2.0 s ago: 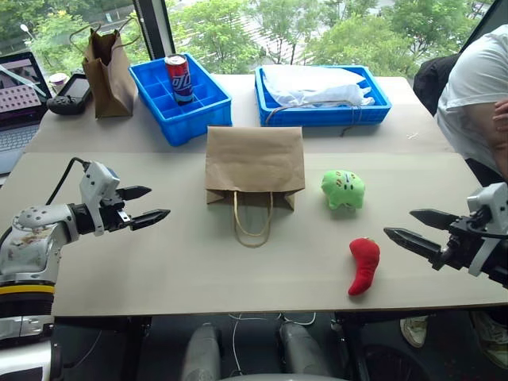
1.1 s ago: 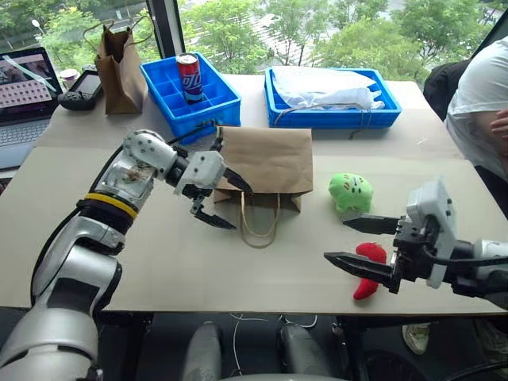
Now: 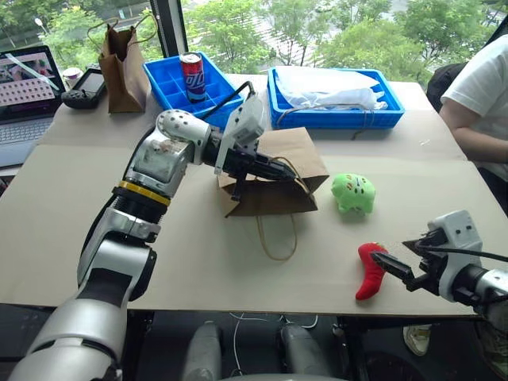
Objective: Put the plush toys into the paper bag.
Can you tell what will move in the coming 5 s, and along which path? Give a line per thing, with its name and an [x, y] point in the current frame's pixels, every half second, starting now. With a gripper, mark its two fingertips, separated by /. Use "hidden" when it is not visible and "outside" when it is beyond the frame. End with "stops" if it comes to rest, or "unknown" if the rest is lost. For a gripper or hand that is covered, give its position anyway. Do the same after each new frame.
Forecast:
brown paper bag: [272, 172] [274, 174] [275, 174] [271, 172] [263, 169] [259, 165] [256, 163] [258, 160] [256, 164] stops
green plush toy: [353, 193] [352, 193] [353, 193] [354, 193] [352, 193] [355, 194] [352, 193] [352, 194] [329, 154] [270, 176] [268, 178]
left gripper: [295, 177]/[295, 173] [307, 175]/[307, 171] [310, 175]/[309, 172] [307, 176]/[306, 173] [304, 129]/[303, 125] [292, 109]/[291, 106] [290, 115]/[288, 112] [290, 111]/[288, 109] [298, 114]/[296, 112] [299, 121]/[298, 118] [301, 119]/[299, 117]
right gripper: [370, 254]/[402, 243] [356, 266]/[388, 257] [299, 227]/[317, 217] [271, 206]/[276, 202] [269, 204]/[273, 202] [271, 206]/[275, 203] [327, 174]/[351, 160] [341, 191]/[357, 179] [325, 149]/[333, 144] [264, 171]/[271, 165] [259, 156]/[274, 147]

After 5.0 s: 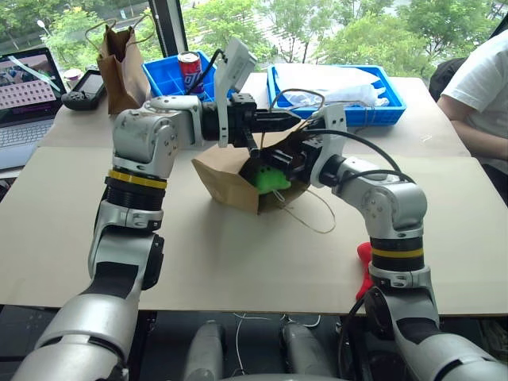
brown paper bag: [255, 167] [259, 168] [259, 168] [262, 171] [263, 173] [254, 172] [254, 175] [255, 175] [254, 174] [287, 161] [257, 179]
green plush toy: [268, 178] [268, 177] [270, 176] [272, 177] [272, 178] hidden [264, 175] [270, 176] [268, 170] [291, 167] hidden
red chili plush toy: [372, 270] [376, 271] [356, 246] [332, 214] [297, 188] [268, 167] hidden hidden hidden hidden hidden
left gripper: [301, 119]/[299, 117] [302, 114]/[300, 112] [302, 116]/[301, 113] [308, 119]/[307, 116] [314, 121]/[312, 117] [314, 118]/[313, 115] [310, 117]/[308, 114] [314, 117]/[313, 114] [312, 115]/[310, 113] [294, 88]/[292, 86] [283, 138]/[281, 136]
right gripper: [259, 156]/[274, 147] [343, 176]/[371, 164] [357, 194]/[381, 183] [333, 193]/[347, 186] [298, 190]/[303, 186] [284, 175]/[296, 169] [334, 189]/[360, 182] [330, 206]/[336, 204] [325, 160]/[327, 156] [303, 79]/[306, 75] [278, 127]/[280, 123]

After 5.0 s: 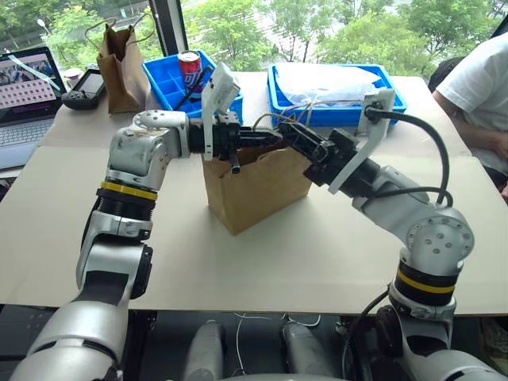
brown paper bag: [257, 179] [244, 167] [229, 165] [215, 162] [206, 161] [207, 166] [209, 165] [233, 175] [276, 210] [280, 208] [280, 206]
green plush toy: hidden [254, 172] [235, 170] [216, 169] [205, 167] hidden hidden hidden hidden hidden hidden
left gripper: [283, 138]/[281, 136] [242, 98]/[225, 79] [214, 130]/[196, 111] [187, 163]/[168, 143] [185, 183]/[164, 164] [203, 192]/[182, 171] [198, 180]/[194, 179] [205, 176]/[201, 173] [232, 196]/[228, 191] [227, 194]/[223, 186] [191, 194]/[181, 178]
right gripper: [278, 127]/[280, 123] [272, 140]/[292, 133] [266, 152]/[279, 147] [259, 164]/[266, 161] [237, 170]/[240, 167] [208, 173]/[212, 170] [206, 171]/[210, 168] [268, 192]/[272, 190] [376, 225]/[380, 224] [383, 229]/[387, 228] [376, 222]/[380, 220]

